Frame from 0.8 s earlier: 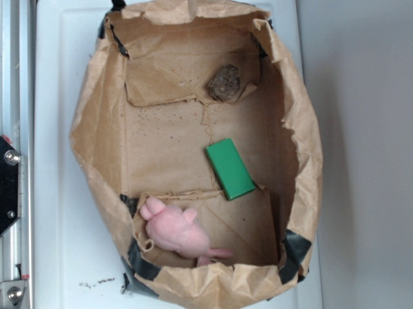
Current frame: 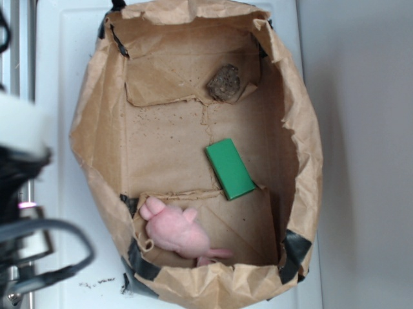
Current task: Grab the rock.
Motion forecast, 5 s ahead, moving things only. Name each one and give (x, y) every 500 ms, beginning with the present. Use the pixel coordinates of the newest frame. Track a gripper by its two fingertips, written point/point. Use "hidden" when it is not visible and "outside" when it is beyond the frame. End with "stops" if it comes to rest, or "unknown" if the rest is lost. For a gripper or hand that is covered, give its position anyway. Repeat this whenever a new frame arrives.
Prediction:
robot's right gripper: (26, 147)/(43, 248) (130, 128)/(154, 203) (185, 102)/(211, 168) (212, 100)/(243, 158) (211, 100)/(242, 157) (212, 100)/(243, 158) (221, 83)/(255, 131) (222, 75)/(259, 119) (216, 69)/(259, 107) (210, 68)/(255, 104) (226, 75)/(270, 108)

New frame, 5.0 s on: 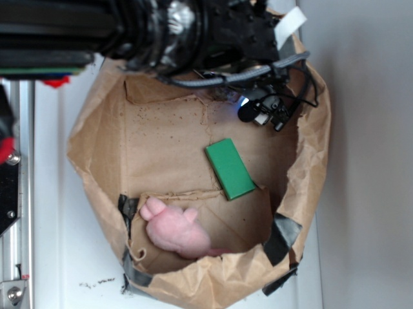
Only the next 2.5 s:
brown rock: (223, 83) (224, 86) (217, 100) (192, 98) hidden hidden
robot's right gripper: (226, 75)/(270, 108) (238, 86)/(271, 113) (227, 87)/(258, 116) (202, 77)/(216, 120) (187, 112)/(195, 167) (210, 127)/(219, 189)

